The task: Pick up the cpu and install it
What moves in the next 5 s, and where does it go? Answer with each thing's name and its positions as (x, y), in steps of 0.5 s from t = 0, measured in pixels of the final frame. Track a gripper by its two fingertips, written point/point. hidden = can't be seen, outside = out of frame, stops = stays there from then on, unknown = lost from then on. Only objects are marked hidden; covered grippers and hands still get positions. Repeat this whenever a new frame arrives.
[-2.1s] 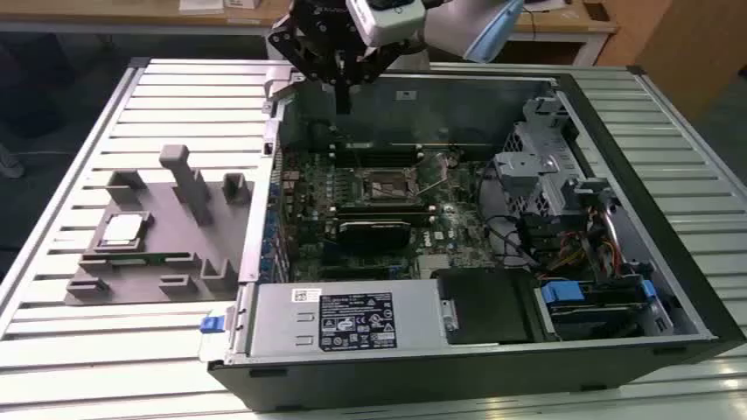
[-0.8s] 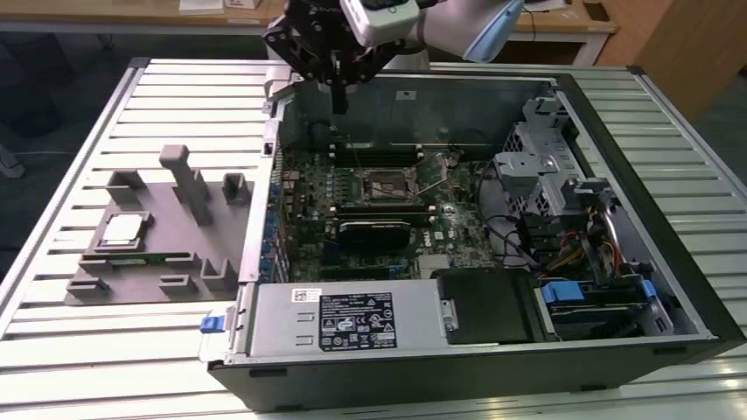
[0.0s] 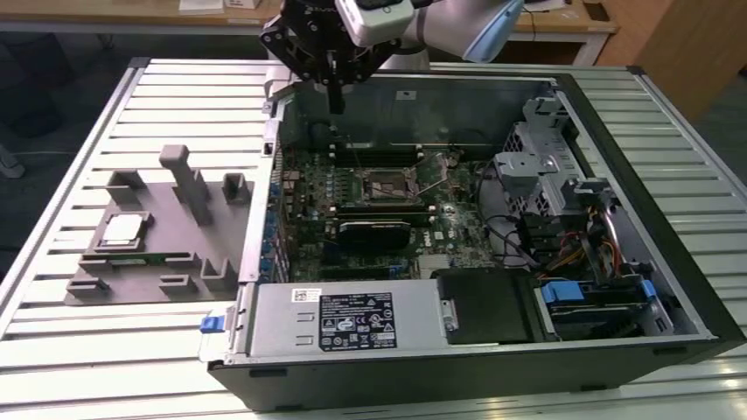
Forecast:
gripper: (337, 110)/(337, 110) (333, 110)/(333, 110) (330, 110)/(329, 110) (326, 109)/(325, 109) (321, 109)/(320, 109) (317, 109)/(317, 109) (313, 109)/(313, 109) (309, 109)/(309, 109) (306, 109)/(306, 109) (303, 109)/(302, 109) (299, 109)/(298, 109)

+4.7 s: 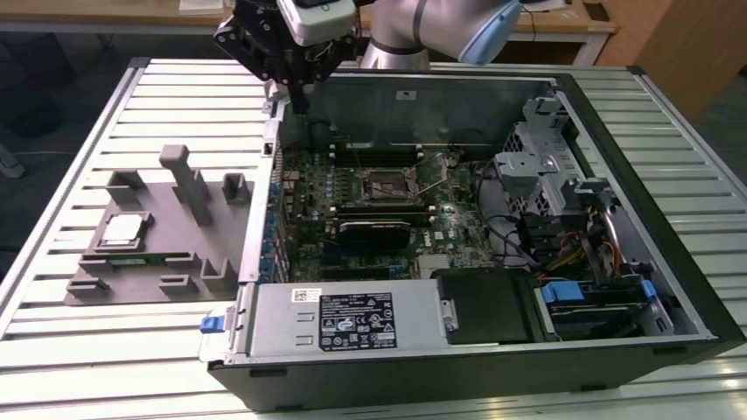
gripper: (301, 109)/(301, 109) (297, 109)/(297, 109) (293, 109)/(292, 109) (289, 109)/(288, 109) (284, 109)/(284, 109) (280, 109)/(279, 109) (275, 109)/(275, 109) (271, 109)/(270, 109) (266, 109)/(266, 109) (262, 109)/(261, 109) (257, 109)/(256, 109)

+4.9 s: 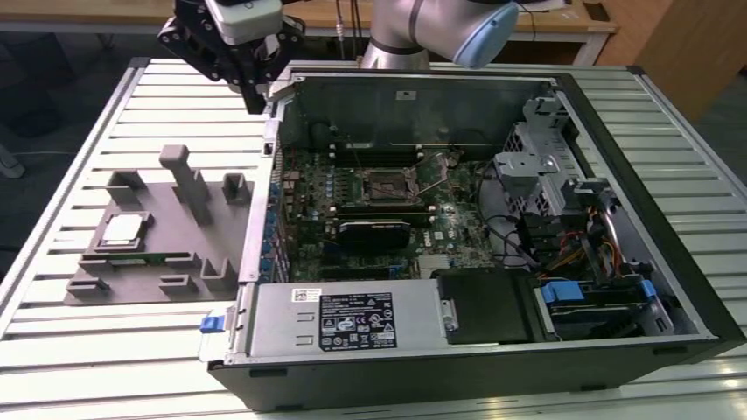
gripper: (258, 109)/(257, 109) (253, 109)/(253, 109) (247, 109)/(247, 109) (240, 109)/(239, 109) (234, 109)/(234, 109) (229, 109)/(229, 109) (224, 110)/(223, 110) (218, 110)/(217, 110) (213, 110)/(212, 110) (208, 110)/(208, 110) (204, 109)/(203, 109)

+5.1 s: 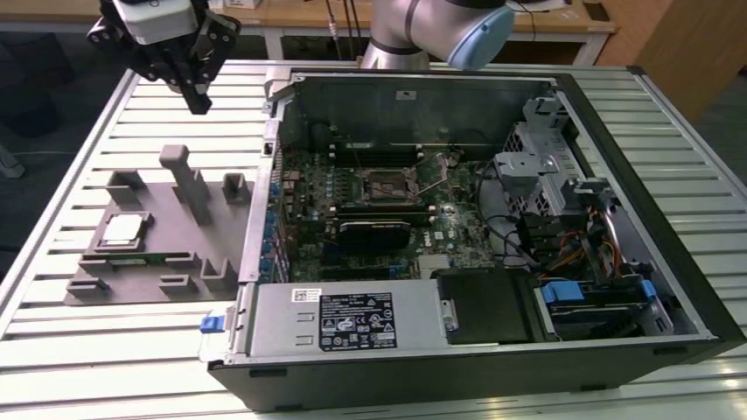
gripper: (203, 109)/(202, 109) (198, 110)/(198, 110) (193, 110)/(193, 110) (188, 110)/(188, 110) (182, 110)/(181, 110) (174, 110)/(173, 110) (166, 110)/(166, 110) (160, 110)/(159, 110) (154, 110)/(153, 110) (147, 110)/(147, 110) (141, 110)/(141, 110)

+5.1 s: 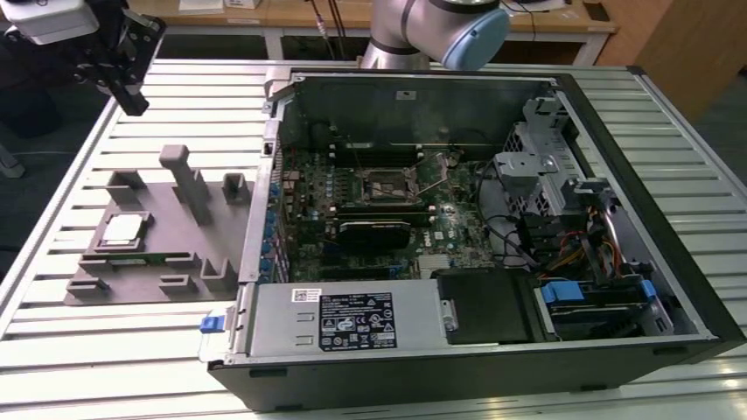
gripper: (140, 110)/(140, 110) (134, 111)/(134, 111) (129, 111)/(128, 111) (124, 112)/(123, 112) (119, 112)/(118, 112) (113, 112)/(112, 112) (108, 112)/(107, 112) (104, 112)/(103, 112) (98, 113)/(98, 113) (92, 113)/(92, 113) (87, 114)/(86, 114)

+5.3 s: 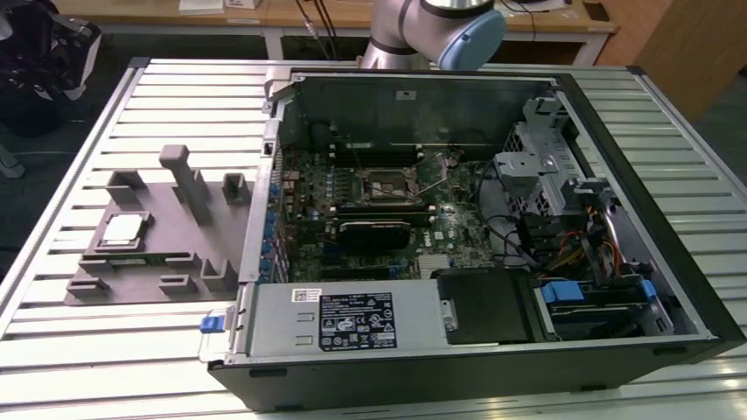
gripper: (84, 115)/(84, 115) (85, 118)/(84, 118) (87, 122)/(87, 122) (90, 127)/(89, 127) (92, 131)/(92, 131) (95, 136)/(94, 136) (97, 139)/(97, 139) (99, 141)/(98, 141) (100, 141)/(100, 141) (101, 144)/(100, 144) (102, 147)/(101, 147)

